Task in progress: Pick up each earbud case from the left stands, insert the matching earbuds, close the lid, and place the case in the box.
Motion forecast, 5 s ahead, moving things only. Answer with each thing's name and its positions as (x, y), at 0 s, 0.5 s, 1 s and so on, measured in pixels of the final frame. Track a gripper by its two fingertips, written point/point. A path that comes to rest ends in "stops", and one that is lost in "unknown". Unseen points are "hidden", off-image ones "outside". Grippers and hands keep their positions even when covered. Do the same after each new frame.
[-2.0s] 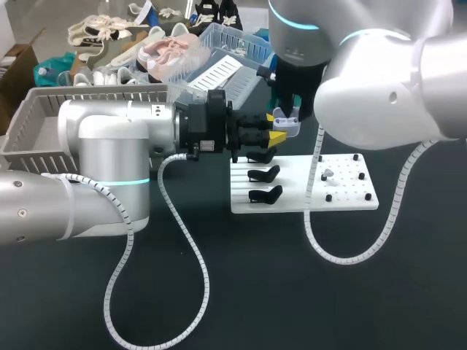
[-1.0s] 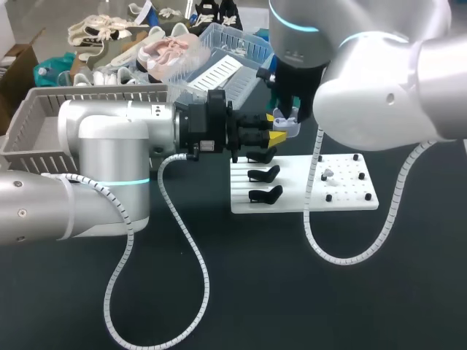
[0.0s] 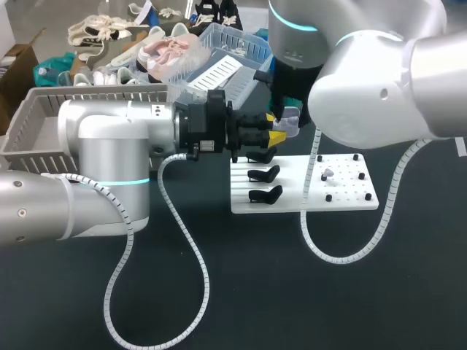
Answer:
robot's right gripper: (284, 118)/(301, 124) (286, 129)/(304, 134) (310, 165)/(330, 170) (320, 188)/(337, 190) (323, 184)/(338, 186) (326, 179)/(340, 180) (328, 179)/(342, 180) (325, 177)/(339, 178) (325, 177)/(338, 179) (324, 176)/(335, 177) (326, 176)/(332, 177)

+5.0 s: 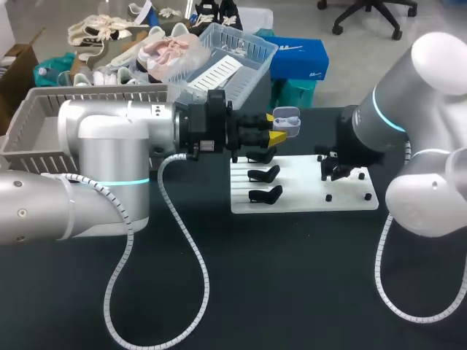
lavender earbud: (328, 174) (330, 175) hidden hidden hidden hidden (278, 125) (279, 122) (282, 122) stops
robot's right gripper: (326, 176)/(332, 177) (329, 174)/(335, 175) (321, 184)/(328, 185) (295, 167)/(302, 167) (268, 144)/(275, 143) (267, 131)/(274, 130) (275, 123)/(282, 122) (277, 119)/(284, 119) (279, 120)/(287, 119) (279, 121)/(286, 121) (280, 124)/(287, 124)

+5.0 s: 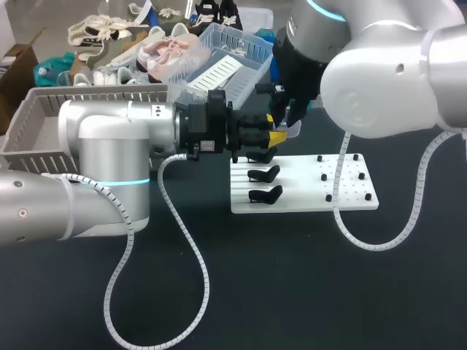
robot's right gripper: (280, 124)/(287, 124) (275, 124)/(290, 123) (276, 121)/(291, 120) (277, 120)/(292, 119) (277, 123)/(292, 122) (275, 126)/(289, 125) (274, 119)/(289, 117) (287, 98)/(303, 98) (290, 97)/(305, 98) (288, 109)/(303, 110) (287, 102)/(304, 103)

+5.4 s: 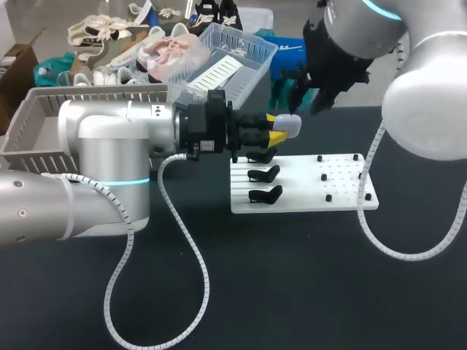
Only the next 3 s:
lavender earbud case: (287, 126) (265, 122) (237, 118) (190, 117) (155, 117) (132, 119) (134, 131)
robot's left gripper: (283, 126)/(285, 135) (272, 121)/(274, 130) (233, 118)/(236, 127) (185, 118)/(189, 127) (147, 117)/(152, 125) (125, 120)/(131, 127) (129, 115)/(134, 122)
robot's right gripper: (294, 111)/(312, 111) (294, 146)/(312, 146) (299, 157)/(318, 156) (302, 160)/(321, 160) (314, 171)/(332, 171) (318, 174)/(337, 176) (321, 182)/(340, 184)

